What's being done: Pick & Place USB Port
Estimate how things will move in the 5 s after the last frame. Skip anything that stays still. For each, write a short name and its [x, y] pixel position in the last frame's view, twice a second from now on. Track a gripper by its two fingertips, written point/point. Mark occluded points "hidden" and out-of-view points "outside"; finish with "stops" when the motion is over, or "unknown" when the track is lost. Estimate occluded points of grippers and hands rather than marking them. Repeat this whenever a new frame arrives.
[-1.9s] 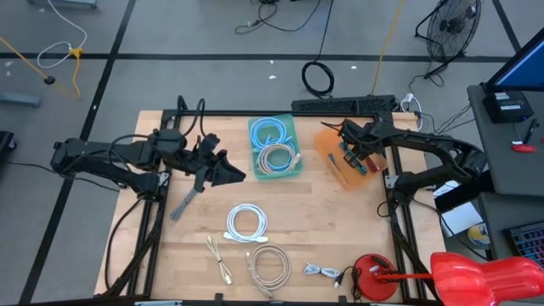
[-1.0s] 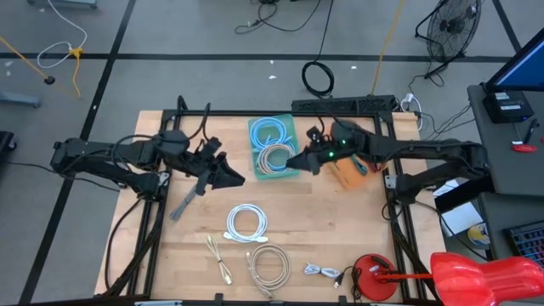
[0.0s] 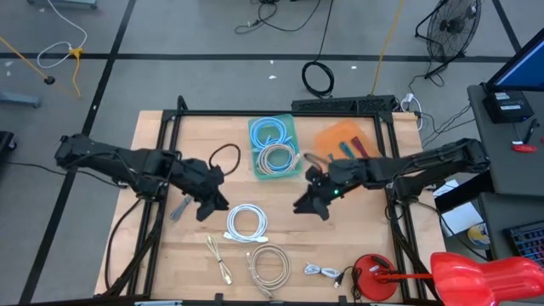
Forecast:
beige coiled cable: [269, 268] [269, 268] [269, 268] [269, 268] [269, 268] [269, 268] [267, 272] [274, 252] [270, 192] [264, 125] [271, 132]
robot's left gripper: [229, 204]/[229, 208] [243, 223]/[244, 228] [259, 240]/[263, 245] [252, 269]/[257, 273] [247, 262]/[255, 266] [243, 265]/[255, 269] [250, 263]/[252, 264] [261, 248]/[263, 249] [257, 172]/[260, 172] [248, 126]/[250, 126] [260, 128]/[261, 128]
robot's right gripper: [294, 212]/[294, 207] [307, 229]/[309, 223] [312, 239]/[312, 231] [324, 252]/[324, 243] [324, 253]/[324, 245] [324, 253]/[324, 245] [324, 252]/[323, 244] [321, 251]/[321, 243] [306, 237]/[306, 230] [295, 182]/[297, 177] [293, 160]/[296, 157]

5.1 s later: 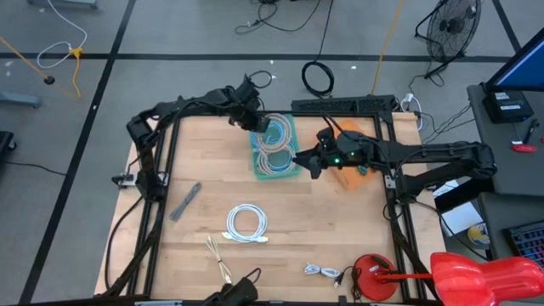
robot's left gripper: [260, 131]/[262, 131] [254, 130]/[256, 131] [252, 130]/[259, 131] [259, 116]/[262, 117] [268, 150]/[268, 150] [268, 157]/[268, 157] [267, 145]/[267, 145] [270, 145]/[270, 145] [289, 113]/[289, 113] [292, 121]/[292, 121] [289, 125]/[289, 125]

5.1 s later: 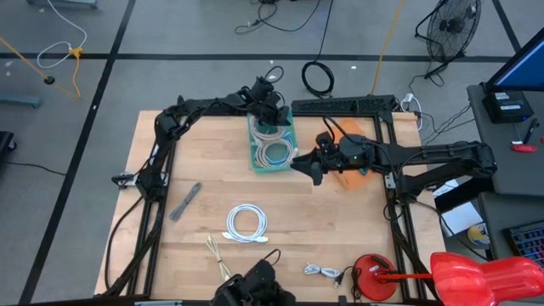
robot's left gripper: [290, 125]/[290, 125] [293, 117]/[293, 117] [284, 149]/[284, 149] [268, 149]/[268, 149] [265, 143]/[265, 143] [271, 145]/[271, 145] [271, 153]/[271, 153] [262, 198]/[263, 198] [213, 202]/[213, 202] [187, 203]/[187, 203] [182, 200]/[192, 201]
robot's right gripper: [291, 165]/[293, 160] [291, 164]/[293, 160] [291, 164]/[293, 160] [290, 163]/[293, 159] [290, 163]/[293, 159] [290, 163]/[293, 159] [291, 176]/[292, 172] [301, 211]/[300, 206] [314, 240]/[311, 233] stops

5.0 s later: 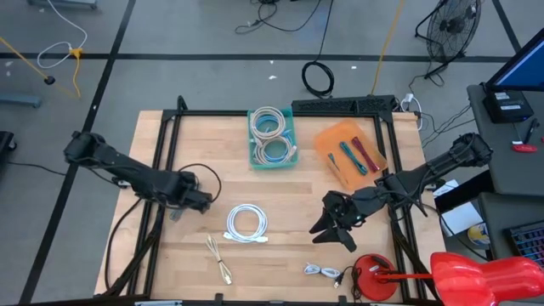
gray bundled cable: [185, 201] [188, 203] [204, 198] [242, 192] [285, 187] [288, 200] [292, 202] [294, 199] [295, 202] [310, 177] [333, 158]
robot's left gripper: [182, 200]/[192, 201] [182, 207]/[190, 209] [200, 206]/[200, 206] [254, 175]/[254, 176] [287, 196]/[287, 196] [289, 212]/[289, 212] [294, 210]/[294, 211] [296, 207]/[297, 208] [296, 209]/[297, 210] [277, 221]/[277, 226] [254, 229]/[254, 234]
robot's right gripper: [313, 241]/[311, 234] [313, 242]/[311, 234] [313, 242]/[311, 235] [304, 224]/[300, 218] [300, 205]/[296, 200] [297, 207]/[294, 201] [297, 206]/[294, 200] [296, 203]/[294, 197] [295, 200]/[295, 199] [300, 179]/[300, 179] [335, 152]/[335, 152]

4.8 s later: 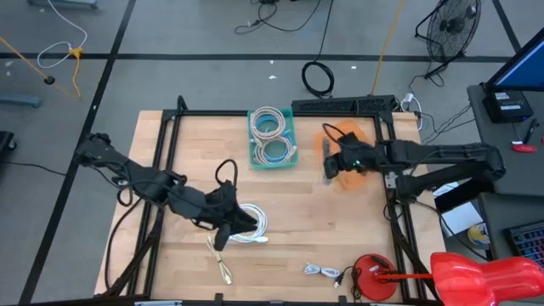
gray bundled cable: [326, 161] [342, 155] [348, 162] [351, 164] stops
robot's left gripper: [258, 223]/[258, 228] [249, 236]/[249, 241] [245, 235]/[246, 241] [246, 233]/[246, 239] [246, 233]/[246, 239] [245, 235]/[245, 241] [245, 236]/[245, 241] [245, 234]/[246, 240] [248, 229]/[248, 235] [236, 218]/[239, 223] [231, 204]/[234, 209]
robot's right gripper: [326, 158]/[326, 158] [340, 145]/[340, 145] [344, 157]/[344, 157] [351, 161]/[351, 161] [351, 161]/[351, 161] [357, 160]/[358, 160] [356, 163]/[357, 162] [353, 163]/[360, 158] [316, 143]/[322, 140] [302, 169]/[304, 165] [299, 197]/[302, 193]

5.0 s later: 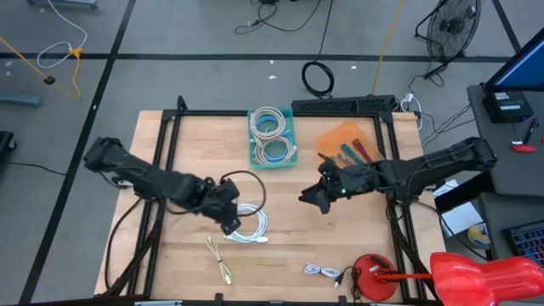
white coiled cable: [246, 224] [246, 224] [246, 224] [240, 226] [249, 196] [261, 166] [271, 150] [274, 143] [273, 144] stops
robot's left gripper: [231, 204]/[234, 209] [231, 194]/[238, 206] [234, 205]/[240, 216] [233, 211]/[235, 213] [241, 185]/[242, 187] [252, 142]/[254, 143] [266, 127]/[267, 128] [262, 127]/[263, 128] [259, 130]/[260, 131] [258, 135]/[259, 137] [256, 140]/[259, 143]
robot's right gripper: [299, 197]/[302, 193] [298, 204]/[301, 199] [298, 205]/[301, 200] [298, 205]/[301, 200] [298, 202]/[301, 197] [296, 194]/[300, 190] [298, 181]/[301, 176] [306, 165]/[309, 159] [306, 161]/[309, 155] stops

